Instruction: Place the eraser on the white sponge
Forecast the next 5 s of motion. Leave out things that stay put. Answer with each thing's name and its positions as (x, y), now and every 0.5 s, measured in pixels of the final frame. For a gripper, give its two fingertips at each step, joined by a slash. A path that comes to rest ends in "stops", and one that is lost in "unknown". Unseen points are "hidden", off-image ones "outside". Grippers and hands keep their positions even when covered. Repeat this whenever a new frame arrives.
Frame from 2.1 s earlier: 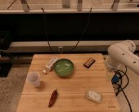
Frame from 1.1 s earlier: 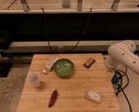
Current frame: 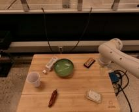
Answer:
robot's right gripper: (101, 75)/(97, 61) (100, 73)/(95, 59) (99, 71)/(95, 57) (99, 68)/(94, 56) (98, 67)/(93, 55) (97, 66)/(92, 54) (97, 66)/(91, 55) (96, 66)/(90, 56) (96, 67)/(88, 57) (95, 68)/(87, 58) (94, 69)/(86, 60)

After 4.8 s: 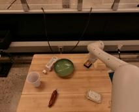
robot's right gripper: (94, 69)/(86, 60) (94, 69)/(85, 61) (94, 69)/(85, 61) (93, 69)/(84, 62) (93, 69)/(84, 62) (91, 68)/(85, 64) (91, 68)/(85, 64) (89, 66)/(88, 66) (89, 66)/(88, 65) (89, 66)/(89, 66) (90, 66)/(89, 66)

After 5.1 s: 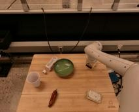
black and orange eraser: (91, 63) (92, 64) (92, 64) (93, 65) (93, 66) (93, 67) (94, 68) (94, 70) (95, 70) (96, 70) (97, 71)
robot's right gripper: (90, 66)/(89, 66) (91, 67)/(90, 67) (91, 68)/(91, 67) (93, 68)/(91, 67) (92, 69)/(91, 69) (93, 71)/(91, 70) (93, 72)/(91, 72) (94, 73)/(92, 73) (95, 74)/(93, 74) (96, 75)/(94, 74) (97, 75)/(95, 75)

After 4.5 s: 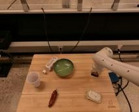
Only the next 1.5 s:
black and orange eraser: (96, 70) (97, 71) (97, 73) (96, 75)
robot's right gripper: (96, 75)/(94, 74) (97, 75)/(95, 75) (98, 77)/(96, 76) (97, 78)/(96, 78)

